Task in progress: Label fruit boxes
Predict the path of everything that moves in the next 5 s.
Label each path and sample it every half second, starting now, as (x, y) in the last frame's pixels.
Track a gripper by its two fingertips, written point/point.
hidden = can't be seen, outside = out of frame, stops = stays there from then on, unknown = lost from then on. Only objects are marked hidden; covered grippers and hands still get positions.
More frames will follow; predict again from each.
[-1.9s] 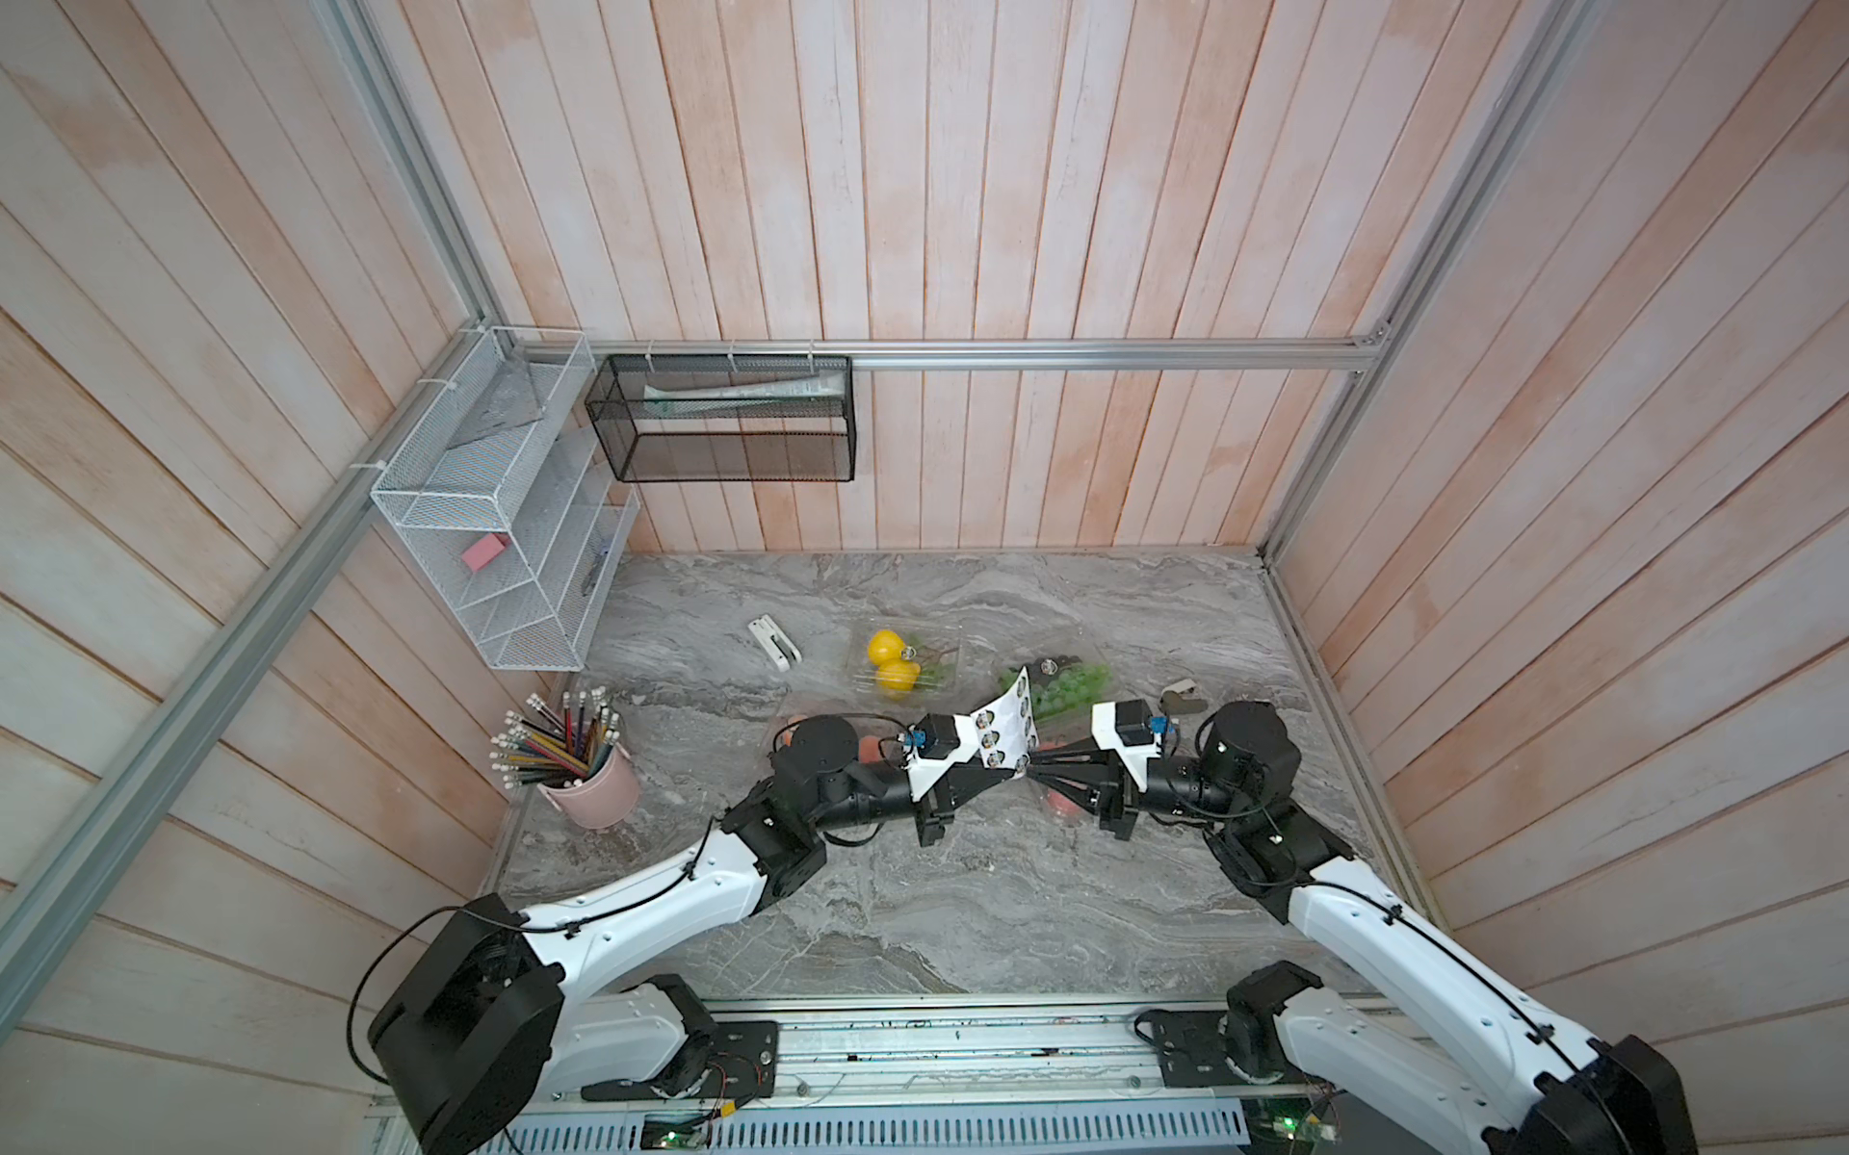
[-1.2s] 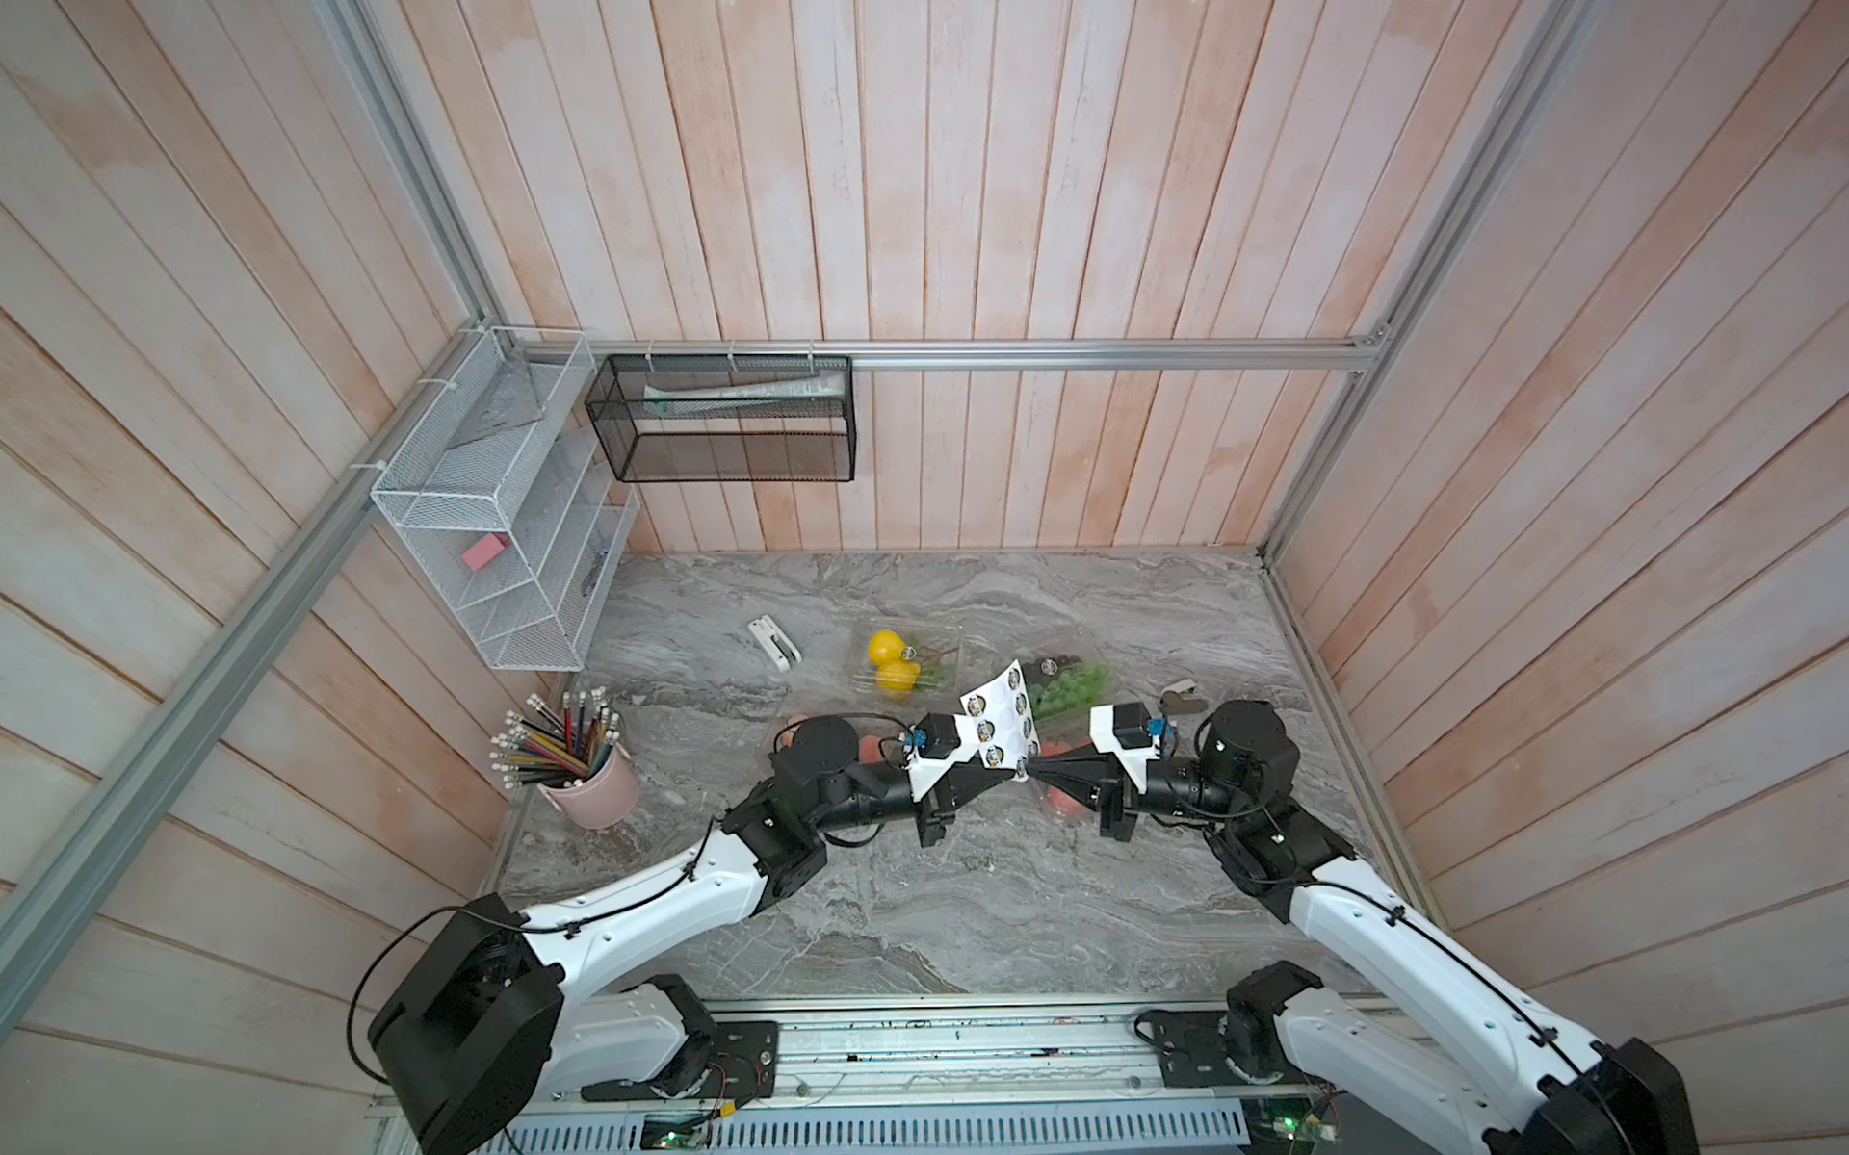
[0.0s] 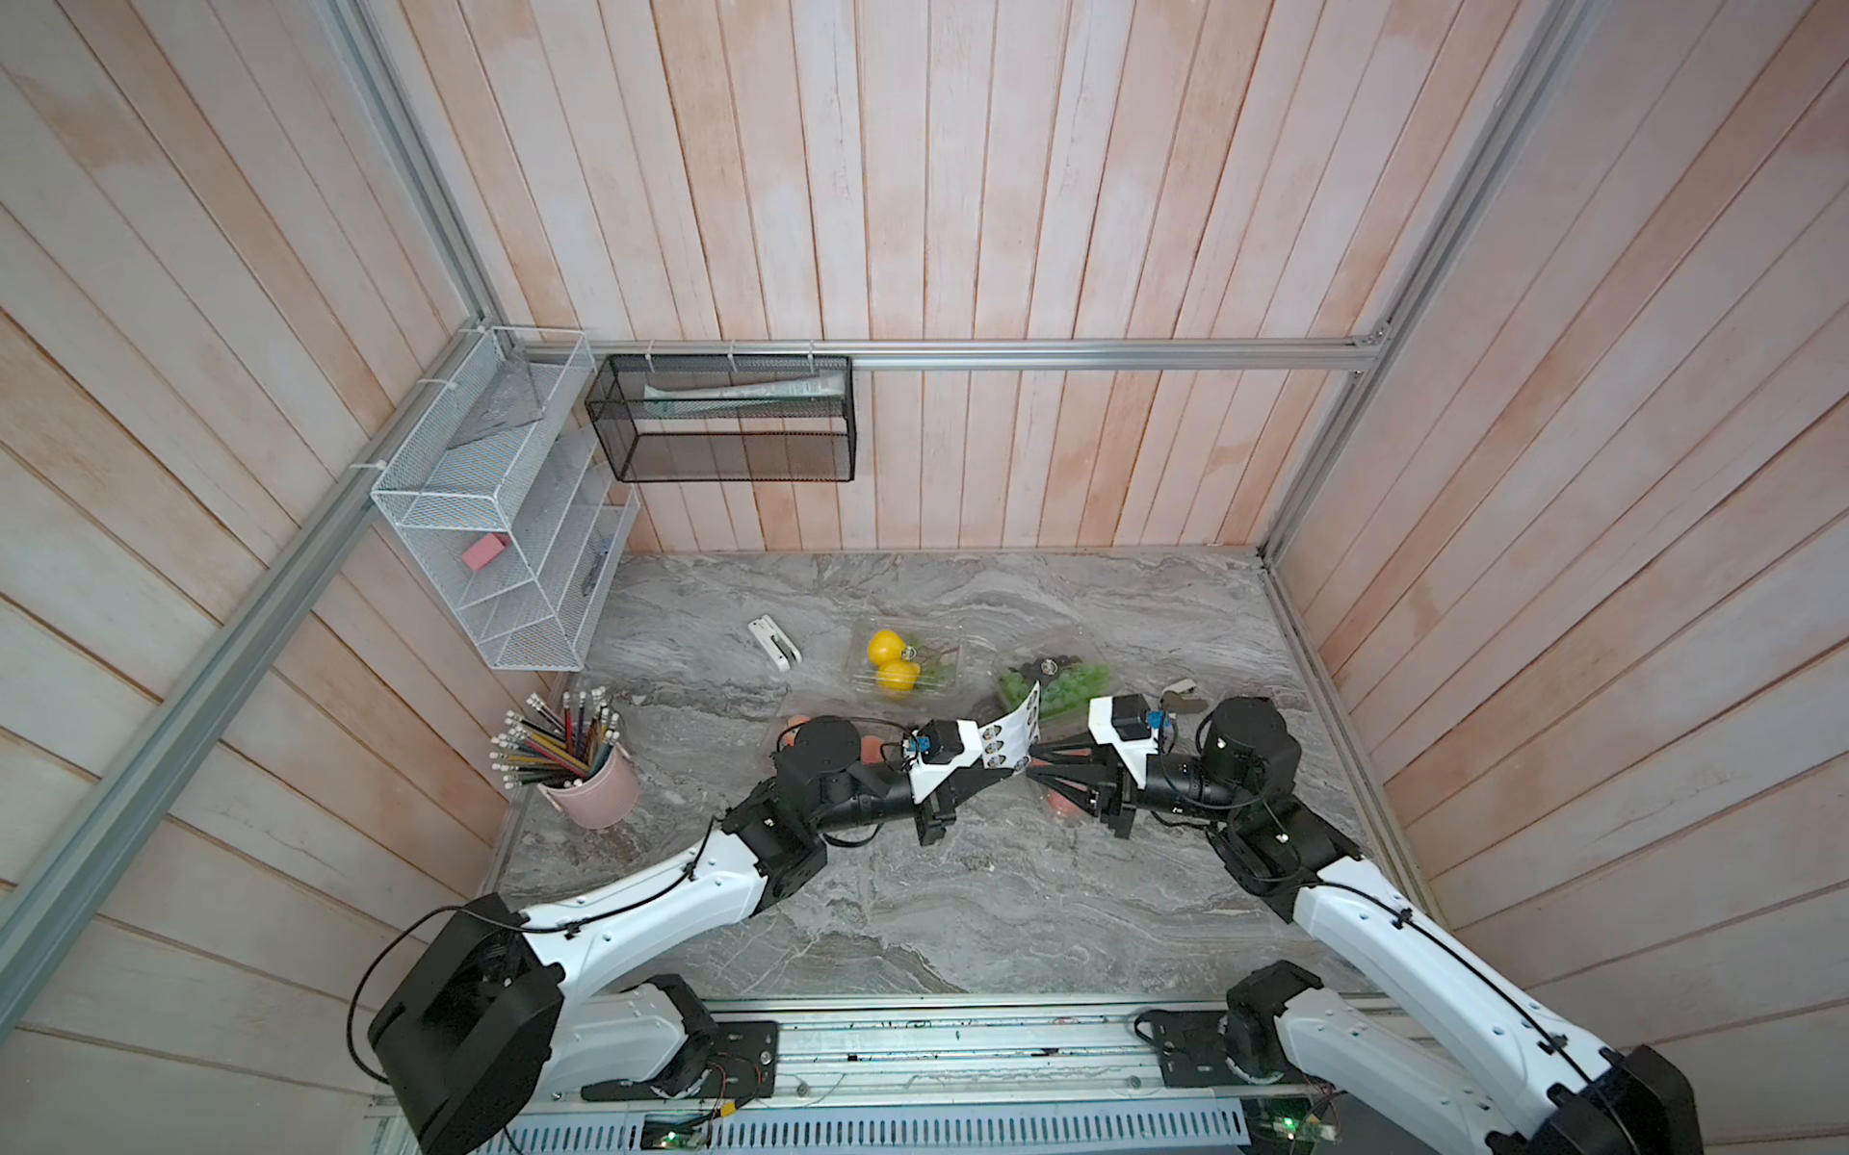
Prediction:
robot's left gripper: (1011, 770)/(1011, 770) (1010, 767)/(1010, 767) (1010, 763)/(1010, 763) (1010, 763)/(1010, 763) (1010, 763)/(1010, 763) (1004, 744)/(1017, 778) (1015, 729)/(1029, 757) (1021, 722)/(1021, 722) stops

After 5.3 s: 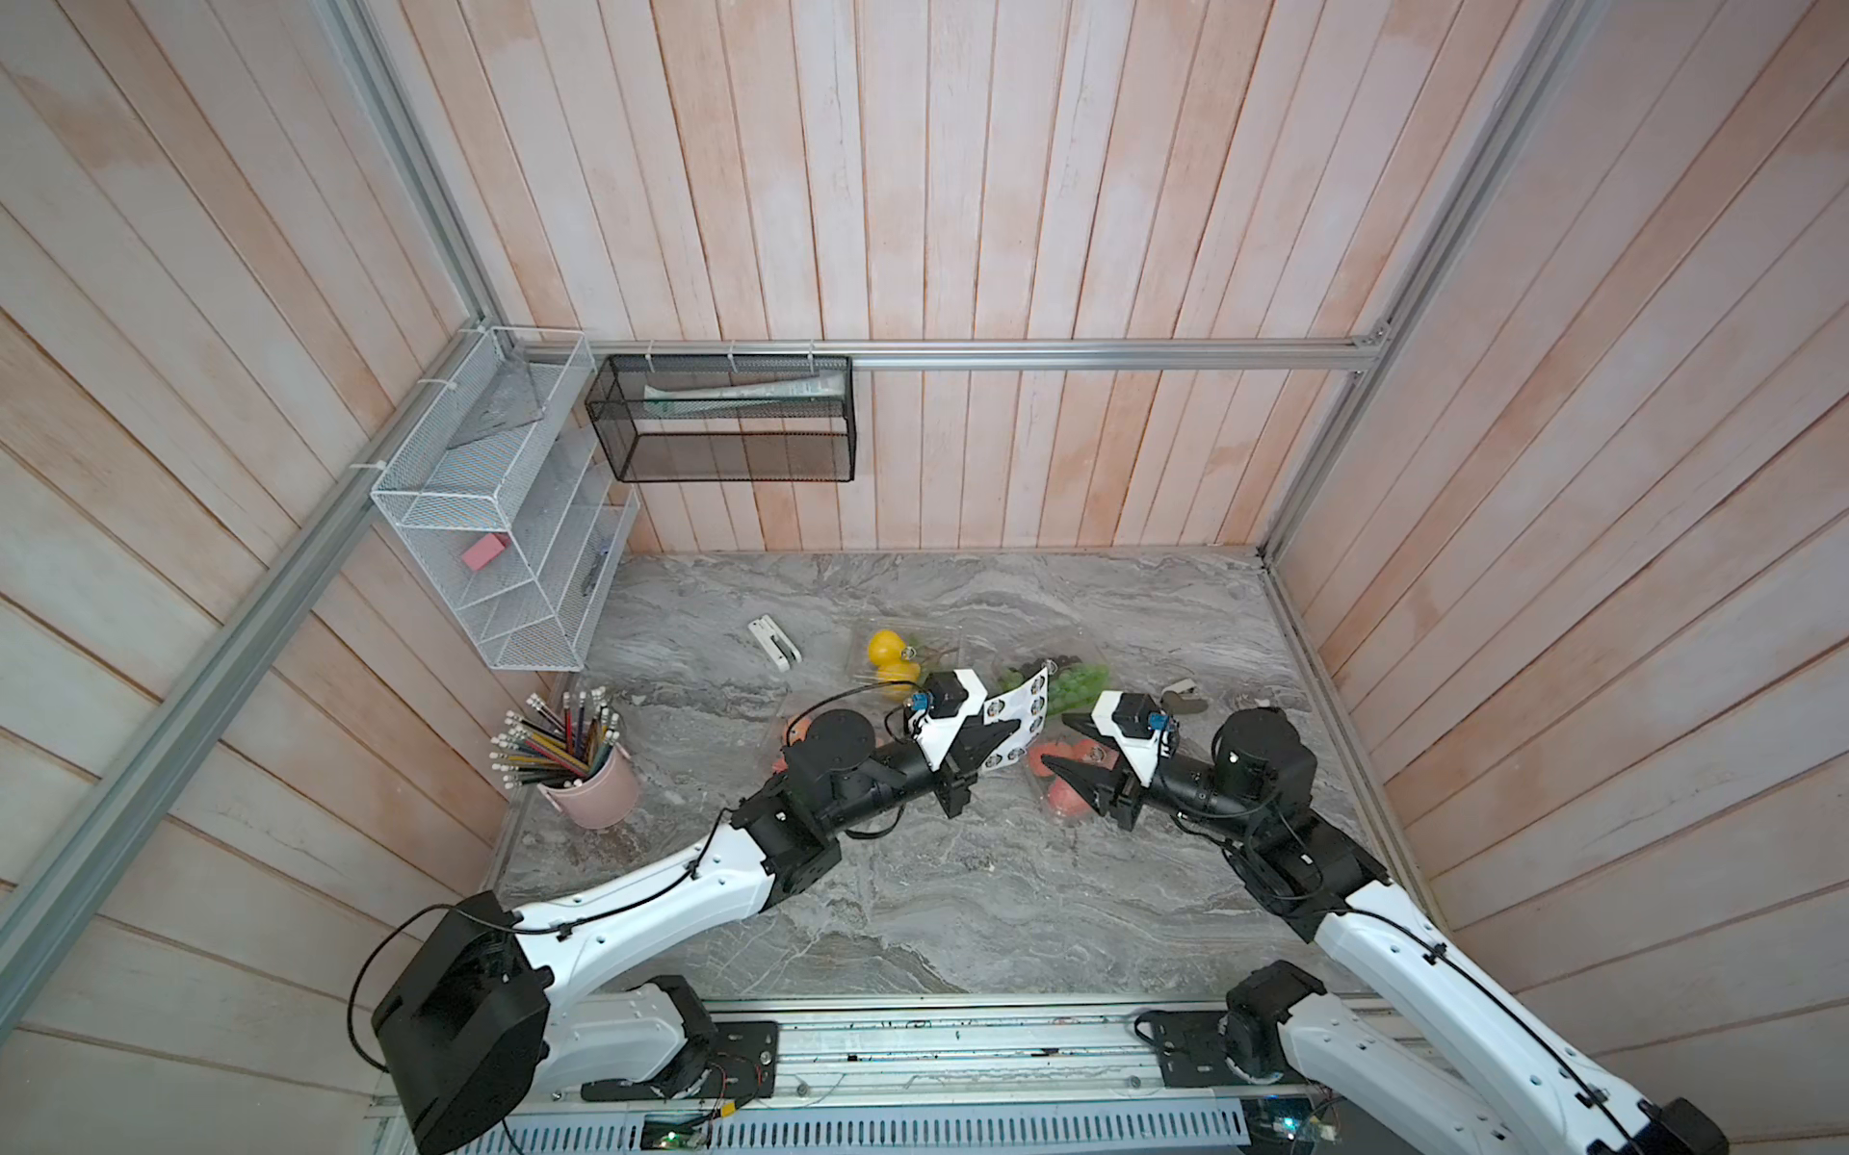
white sticker sheet: (1014, 719) (1029, 736) (1037, 739) (1052, 748) (1054, 747) (1054, 747) (1056, 754) (1059, 762) (1060, 765) (1060, 759) (1054, 725)
small round sticker: (1011, 751) (1020, 765) (1020, 762) (1034, 771) (1035, 771) (1036, 773) (1036, 779) (1041, 786) (1043, 788) (1046, 783) (1043, 759)
robot's left gripper: (1018, 723)/(1018, 723) (1031, 739)/(1031, 739) (1034, 740)/(1037, 748) (1015, 750)/(1023, 778) (1022, 777)/(1022, 781) (1024, 777)/(1028, 798) (1027, 792)/(1027, 793) (1030, 802)/(1030, 802) (1036, 804)/(1036, 804) (1039, 794)/(1039, 794) (1036, 774)/(1036, 774)
robot's right gripper: (1044, 756)/(1062, 720) (1034, 785)/(1042, 746) (1038, 768)/(1038, 767) (1049, 778)/(1049, 777) (1050, 781)/(1050, 780) (1050, 782)/(1050, 782) (1051, 785)/(1051, 785) (1054, 794)/(1054, 794) (1053, 798)/(1053, 798) (1052, 792)/(1052, 792) (1052, 771)/(1053, 753)

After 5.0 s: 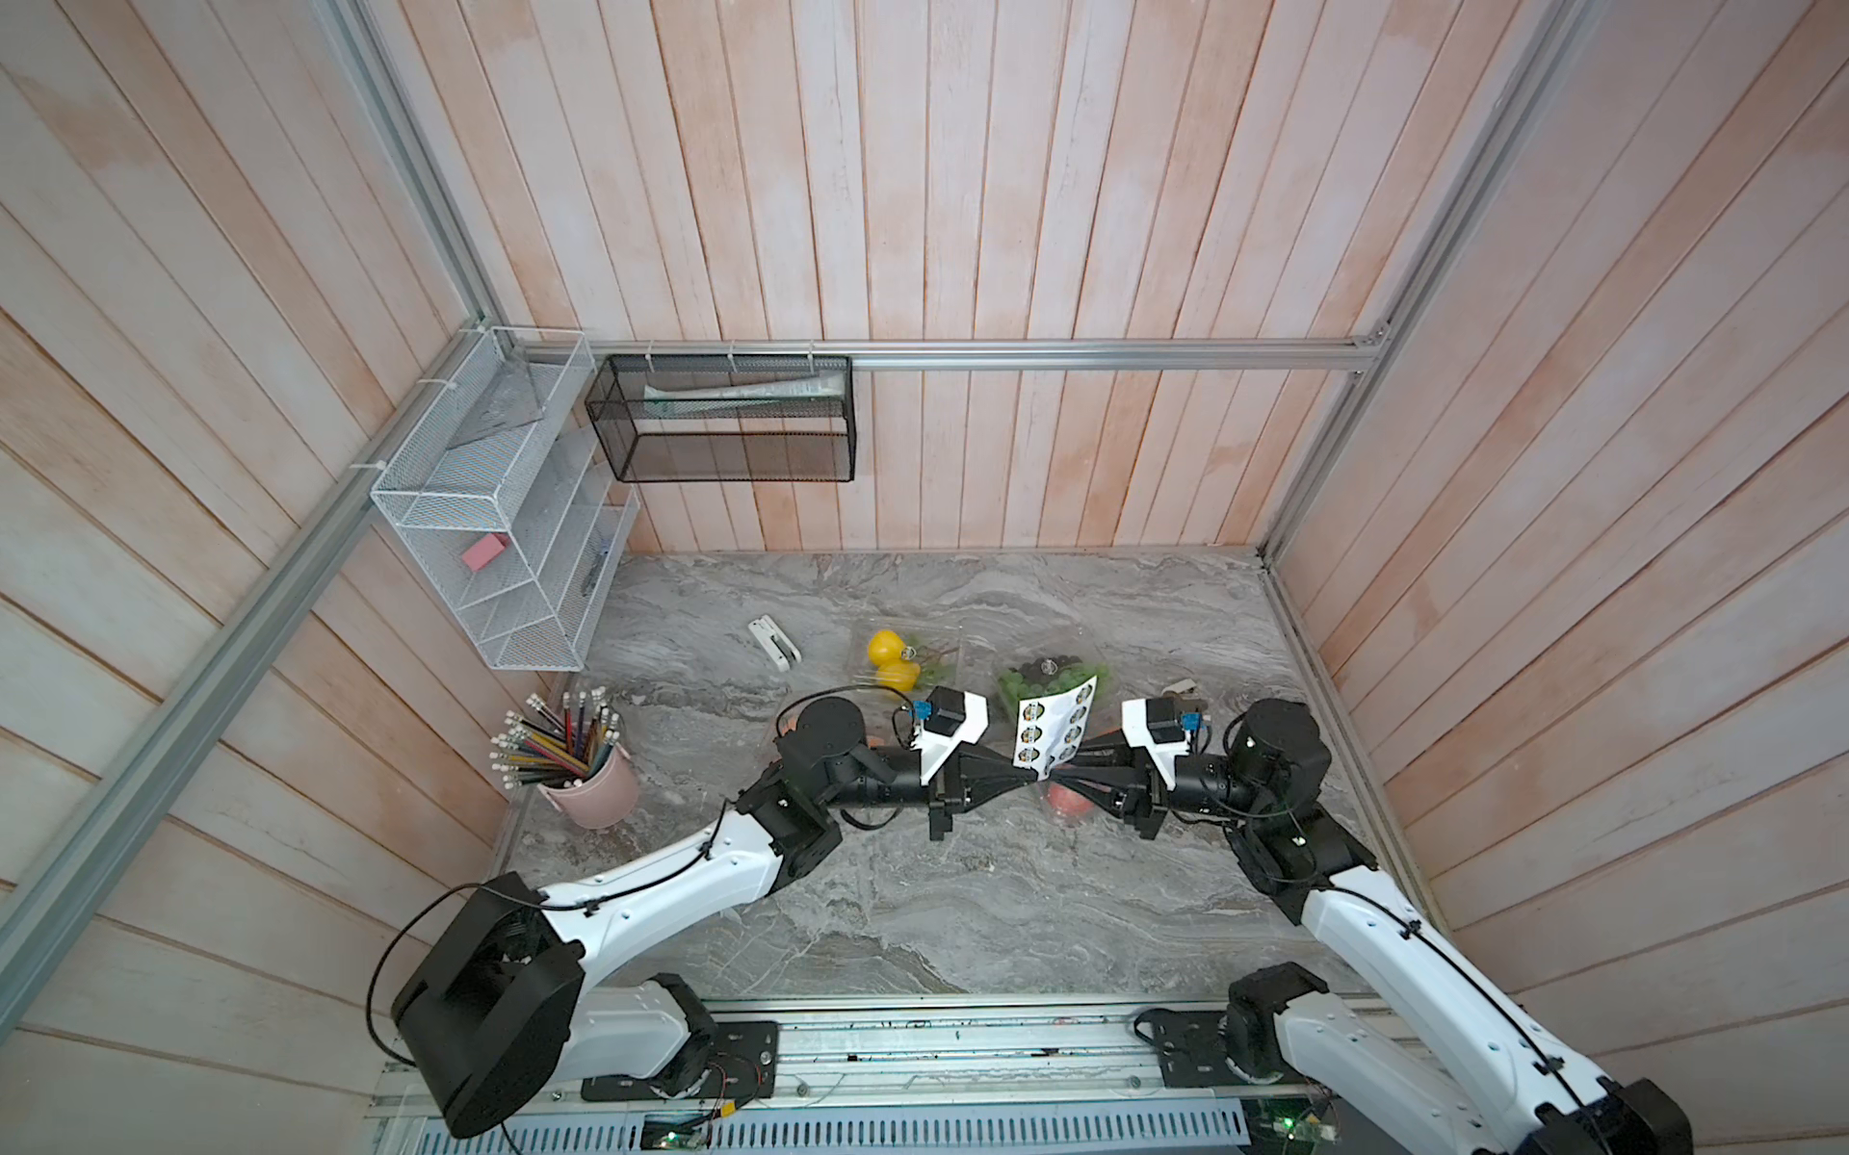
white sticker sheet: (1054, 725) (1023, 690) (1023, 691) (1026, 696) stops
small round sticker: (1043, 759) (1026, 725) (1026, 726) (1026, 733) stops
robot's left gripper: (1036, 774)/(1036, 774) (1011, 731)/(1011, 731) (1015, 740)/(1015, 740) (1015, 745)/(1015, 745) stops

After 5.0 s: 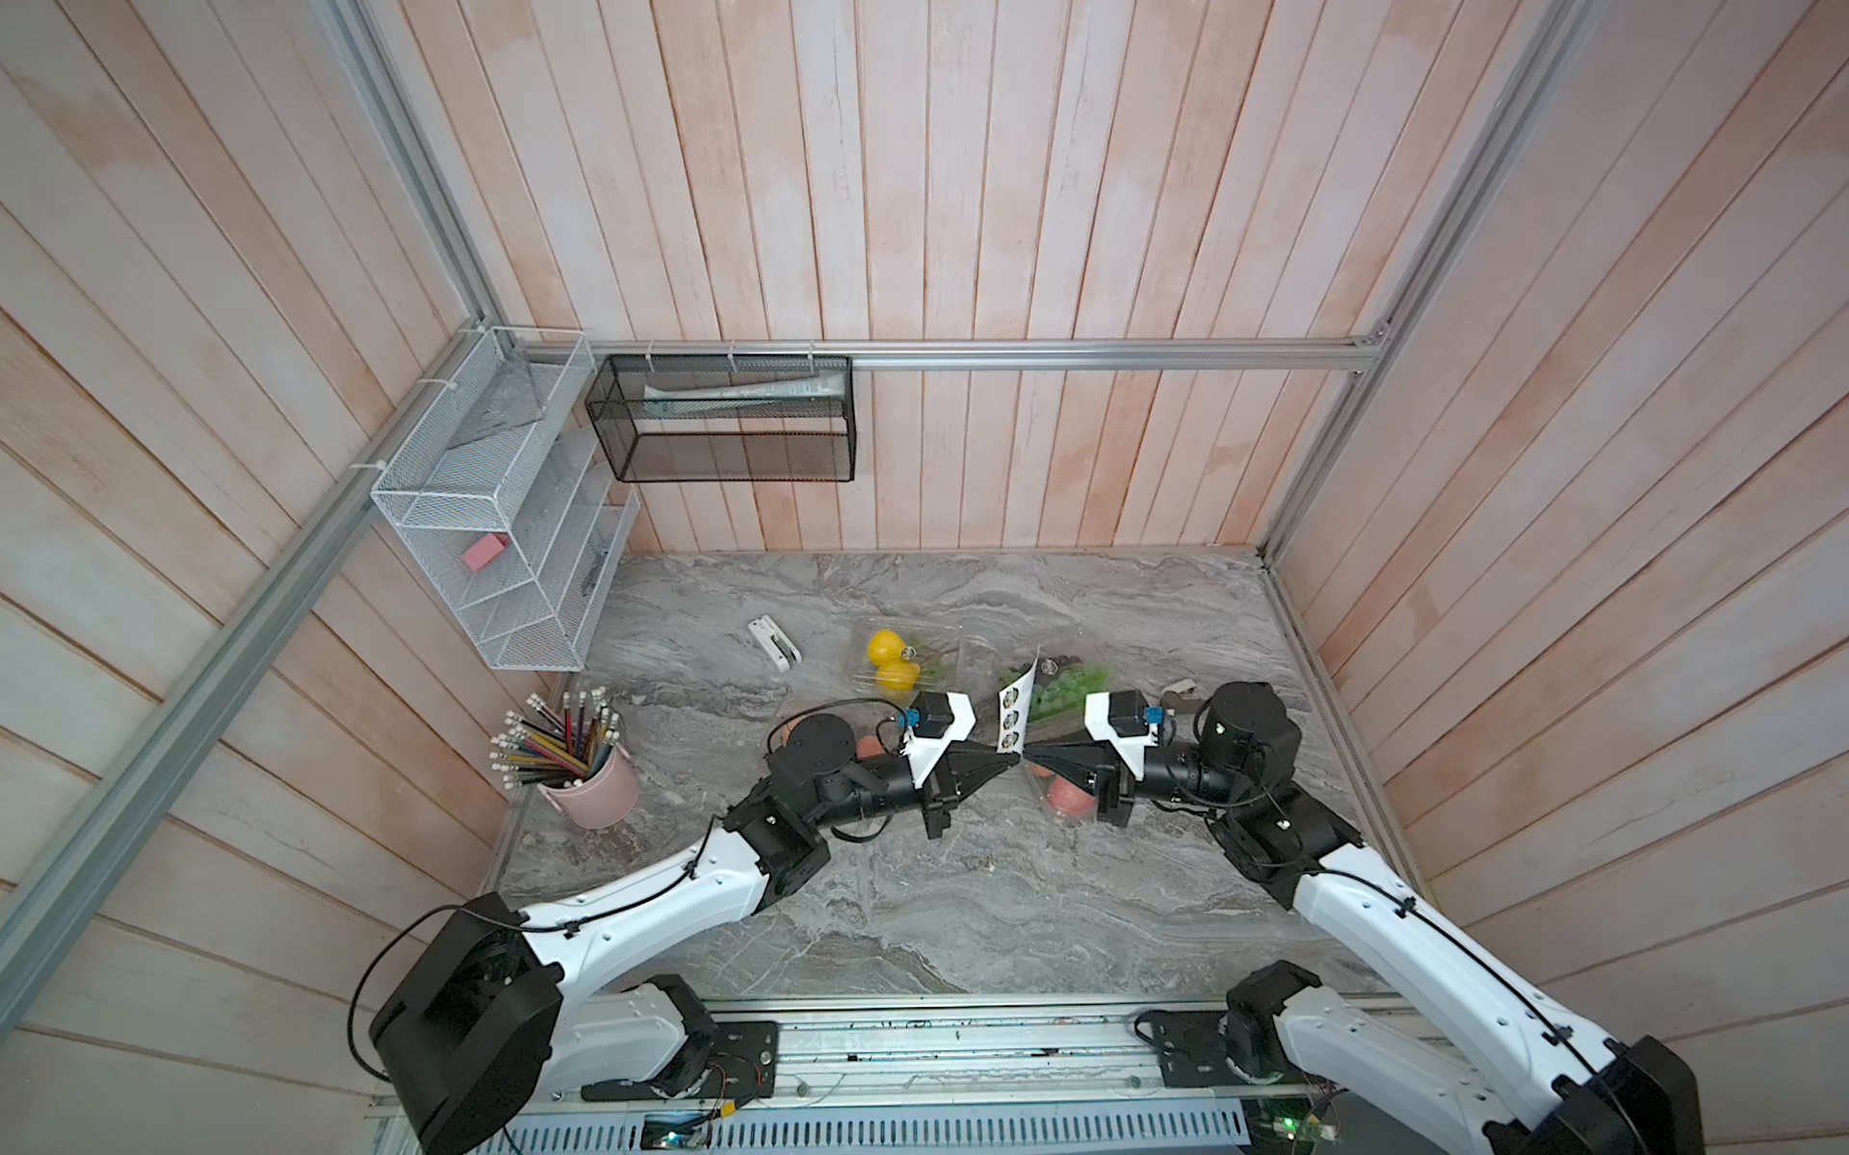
white sticker sheet: (1017, 707) (1017, 702) (1024, 707) (1012, 715) (989, 765) (966, 814) (956, 834) stops
small round sticker: (1020, 745) (1031, 739) (1046, 733) (1047, 735) (1039, 741) (1032, 748) (985, 738) (908, 724) (823, 722) (806, 739) (795, 742)
robot's left gripper: (1018, 757)/(1018, 757) (1016, 753)/(1016, 753) (1014, 750)/(1014, 750) (1002, 760)/(1002, 760) (971, 848)/(971, 848) (933, 859)/(944, 861) (904, 815)/(928, 819) (813, 738)/(830, 732) stops
robot's right gripper: (1026, 750)/(1026, 750) (1039, 743)/(1039, 742) (1056, 736)/(1056, 735) (1059, 741)/(1059, 740) (1056, 743)/(1056, 743) (1049, 750)/(1049, 749) (1009, 750)/(1009, 750) (903, 720)/(903, 719) (850, 725)/(850, 725) (832, 737)/(832, 737) (823, 743)/(823, 742)

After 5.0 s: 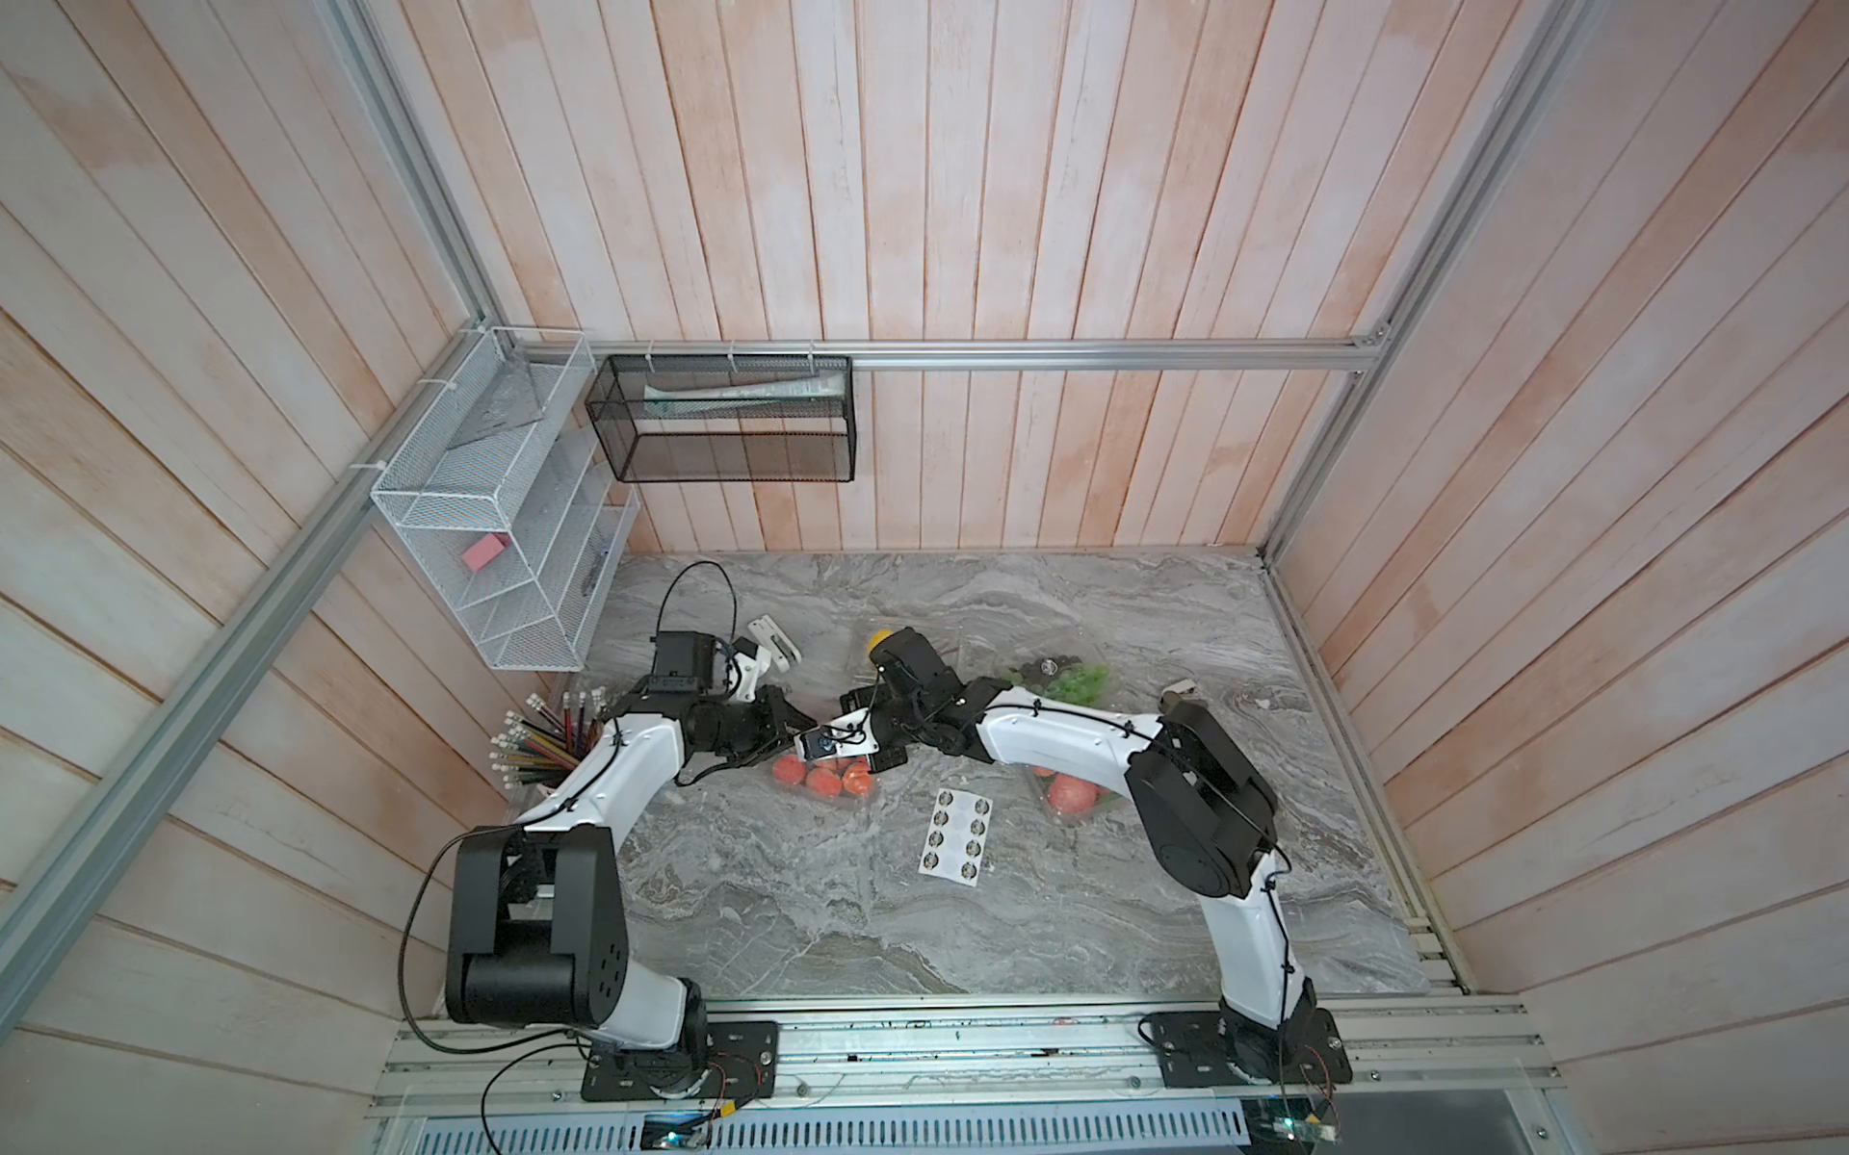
robot's right gripper: (823, 743)/(823, 742) (823, 749)/(822, 748) (823, 750)/(823, 749) (824, 755)/(822, 748) (813, 741)/(813, 740) (810, 750)/(810, 750) (811, 756)/(811, 756) (826, 759)/(825, 758) (858, 748)/(858, 748) (877, 750)/(877, 750) (876, 745)/(876, 744)

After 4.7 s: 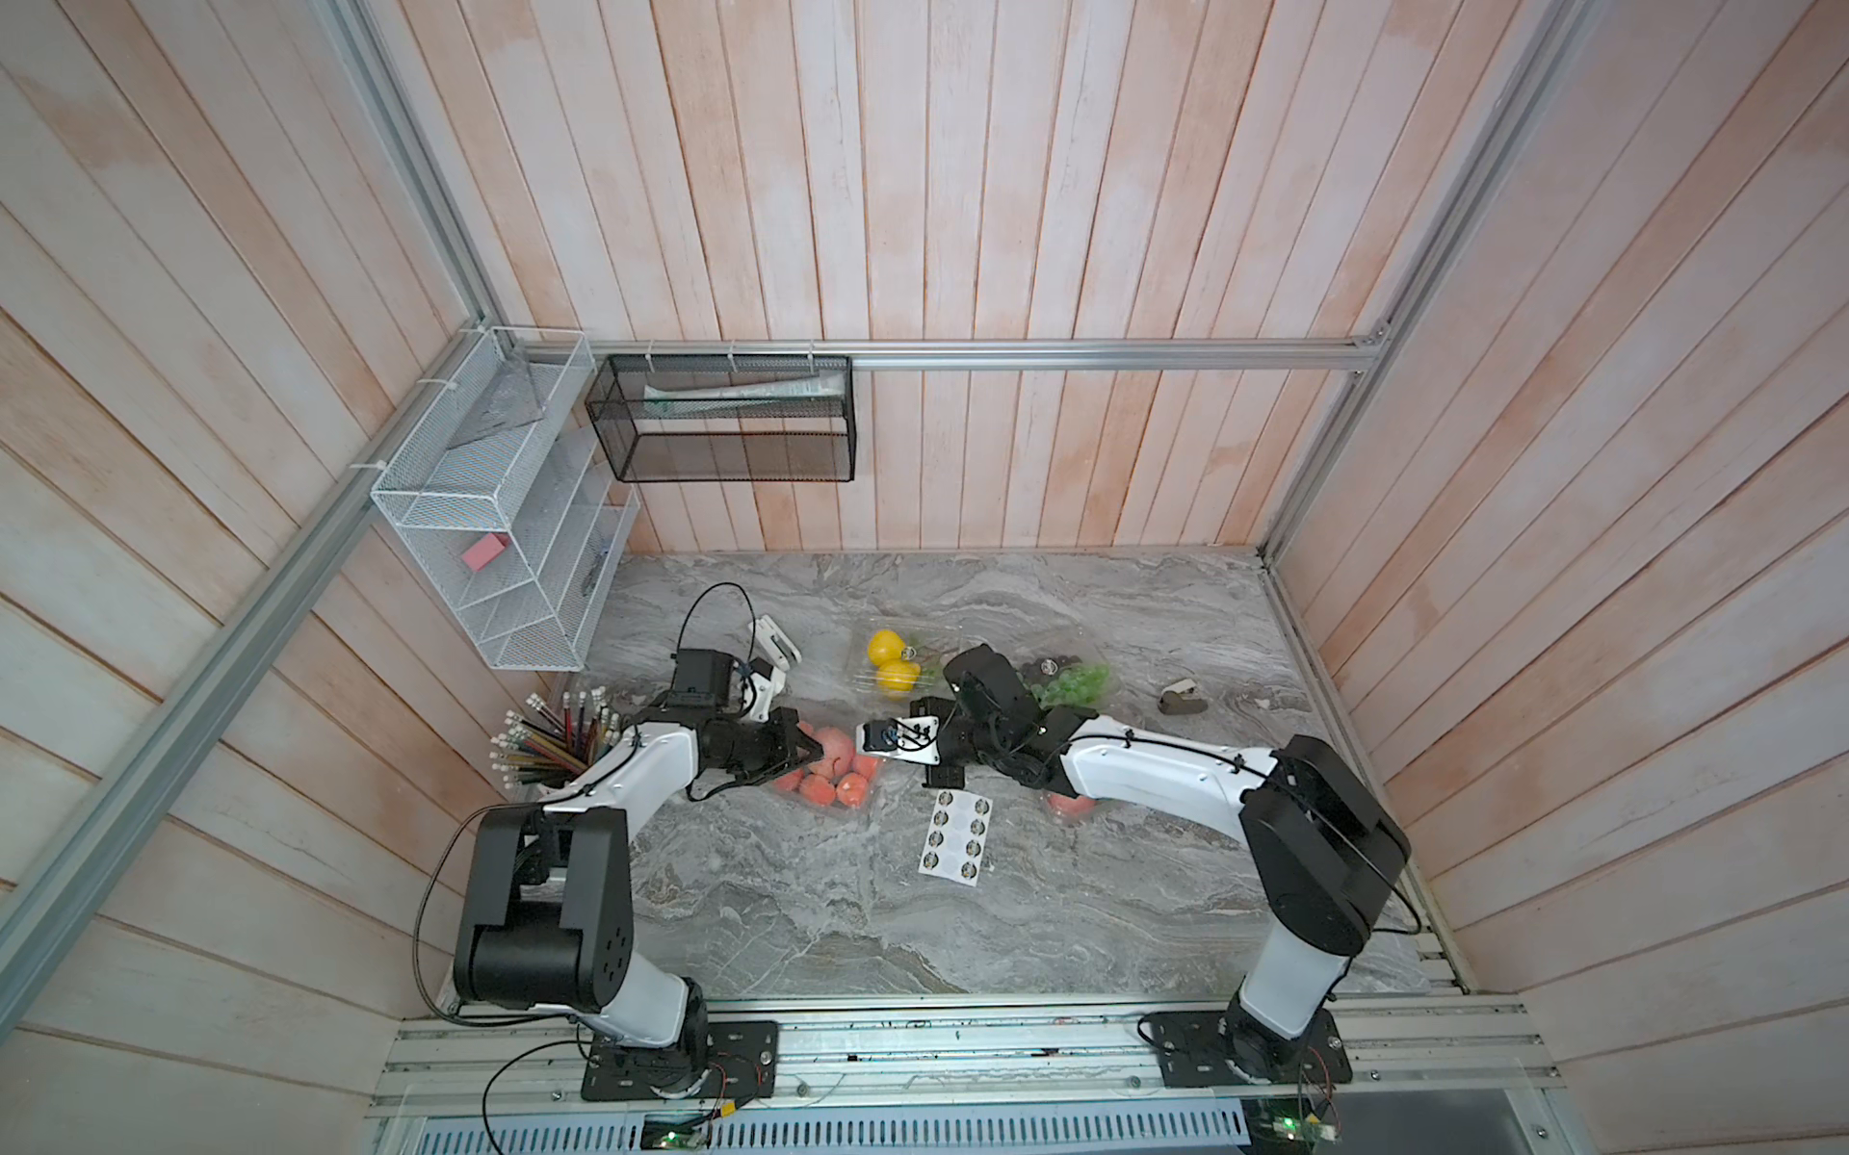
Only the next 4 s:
clear box of small peaches: (826, 765) (826, 765) (826, 765) (828, 766) (843, 769) (875, 774) stops
small round sticker: (826, 759) (826, 759) (826, 759) (828, 760) (843, 763) (873, 768) stops
robot's left gripper: (822, 752)/(822, 752) (819, 752)/(819, 752) (815, 762)/(819, 761) (747, 728)/(800, 699) (779, 766)/(832, 740) (746, 709)/(809, 693) (674, 734)/(745, 726) (656, 706)/(727, 693) (656, 703)/(727, 690)
robot's right gripper: (882, 750)/(882, 750) (873, 744)/(873, 743) (875, 748)/(875, 748) (907, 741)/(910, 730) (966, 732)/(978, 711) (1075, 694)/(1125, 663) (1187, 728)/(1259, 736) (1181, 715)/(1250, 721) (1184, 690)/(1253, 696)

